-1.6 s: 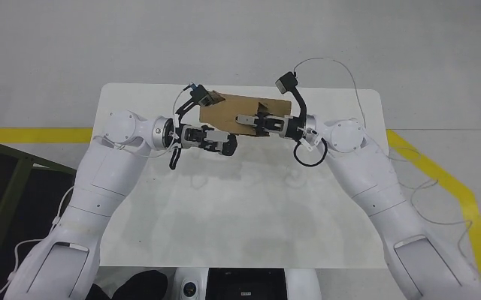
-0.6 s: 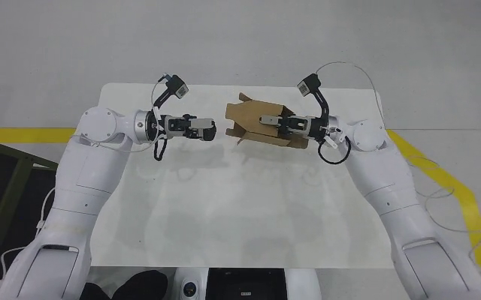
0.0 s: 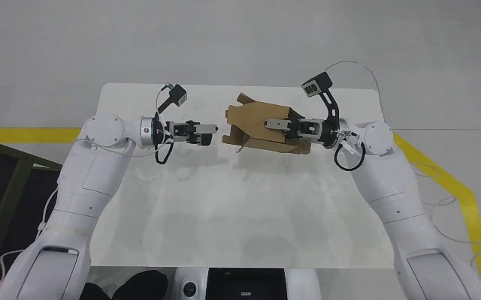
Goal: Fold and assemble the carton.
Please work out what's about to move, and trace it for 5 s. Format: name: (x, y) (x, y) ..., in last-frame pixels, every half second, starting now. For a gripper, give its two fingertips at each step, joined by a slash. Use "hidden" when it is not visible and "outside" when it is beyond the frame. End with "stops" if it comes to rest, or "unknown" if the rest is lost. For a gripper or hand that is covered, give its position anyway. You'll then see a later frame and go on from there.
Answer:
brown cardboard carton: (266, 127) (260, 129) (255, 130) (252, 129) (250, 129) (249, 127) (247, 126) (245, 127) (244, 127) (256, 133) (253, 139)
robot's left gripper: (211, 135)/(216, 128) (218, 141)/(223, 135) (223, 140)/(227, 135) (224, 141)/(228, 135) (222, 140)/(226, 134) (223, 148)/(229, 142) (221, 143)/(226, 136) (223, 143)/(226, 137) (223, 144)/(227, 138) (211, 136)/(213, 127) (214, 140)/(217, 131)
robot's right gripper: (265, 123)/(264, 123) (258, 123)/(258, 123) (249, 130)/(249, 130) (244, 134)/(244, 134) (247, 130)/(247, 130) (256, 113)/(256, 113) (247, 123)/(247, 123) (241, 127)/(241, 127) (241, 128)/(240, 128) (251, 135)/(251, 135) (243, 159)/(242, 159)

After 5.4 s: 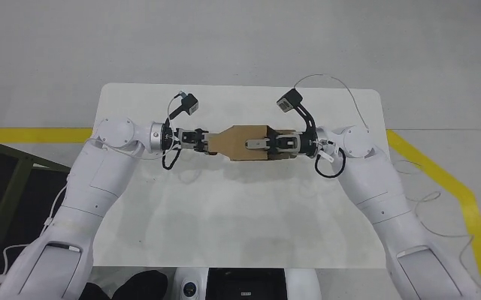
robot's left gripper: (219, 145)/(223, 137) (221, 144)/(226, 136) (221, 144)/(225, 136) (217, 141)/(220, 132) (214, 138)/(217, 130) (210, 140)/(218, 132) (213, 144)/(221, 136) (219, 147)/(225, 139) (223, 149)/(228, 141) (225, 149)/(229, 141) (221, 145)/(226, 138)
robot's right gripper: (245, 144)/(245, 144) (239, 149)/(238, 149) (238, 150)/(238, 150) (243, 144)/(243, 144) (248, 137)/(248, 137) (244, 136)/(244, 136) (243, 136)/(243, 136) (235, 144)/(235, 144) (233, 145)/(233, 145) (235, 145)/(235, 145) (239, 142)/(239, 142)

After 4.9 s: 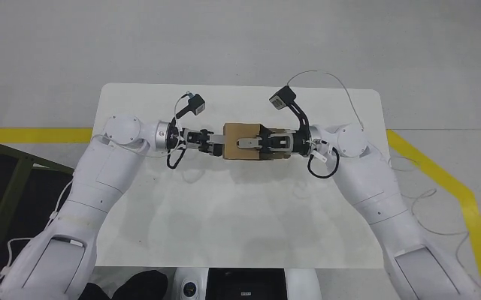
brown cardboard carton: (250, 142) (251, 153) (250, 160) (251, 161) (260, 162) (248, 163) stops
robot's left gripper: (224, 147)/(228, 139) (212, 138)/(219, 138) (205, 130)/(219, 154) (207, 129)/(221, 162) (207, 127)/(220, 165) (213, 134)/(222, 178) (218, 139)/(226, 184) (221, 140)/(232, 183) (221, 140)/(233, 182) (229, 140)/(240, 182) (231, 141)/(240, 182)
robot's right gripper: (237, 143)/(237, 143) (240, 153)/(240, 153) (236, 159)/(237, 160) (239, 152)/(245, 156) (254, 152)/(258, 155) (236, 154)/(241, 158) (248, 156)/(255, 160) (266, 155)/(268, 155) (274, 153)/(274, 153) (272, 175)/(272, 175) (256, 170)/(256, 170)

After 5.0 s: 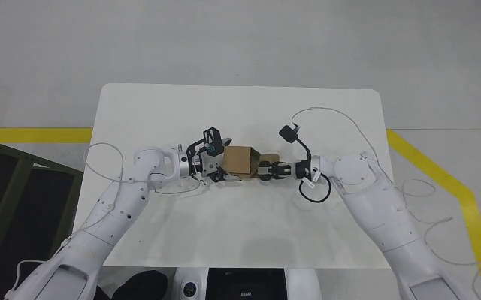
robot's right gripper: (256, 170)/(256, 170) (244, 170)/(244, 170) (261, 164)/(261, 164) (251, 164)/(251, 164) (241, 167)/(242, 167) (265, 158)/(265, 158) (278, 167)/(284, 167) (267, 175)/(273, 175) (254, 172)/(259, 171) (248, 167)/(254, 166) (248, 163)/(252, 163)

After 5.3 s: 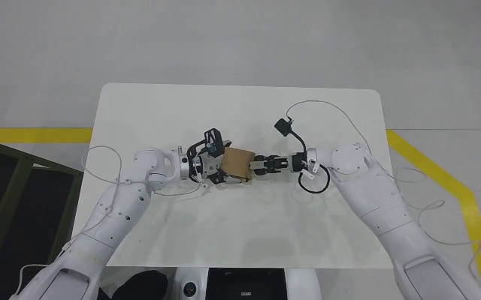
robot's left gripper: (230, 144)/(240, 184) (230, 144)/(240, 184) (230, 144)/(240, 184) (230, 144)/(240, 184) (230, 144)/(240, 185) (230, 144)/(240, 184) (230, 144)/(240, 184) (229, 143)/(240, 184) (218, 130)/(230, 172) (186, 104)/(207, 140) (160, 84)/(184, 118)
robot's right gripper: (249, 165)/(252, 165) (251, 166)/(255, 165) (249, 165)/(254, 165) (244, 166)/(248, 165) (250, 163)/(255, 163) (257, 172)/(257, 172) (248, 171)/(248, 171) (249, 170)/(249, 170) (261, 157)/(263, 156) (307, 107)/(305, 102) (333, 78)/(344, 70)

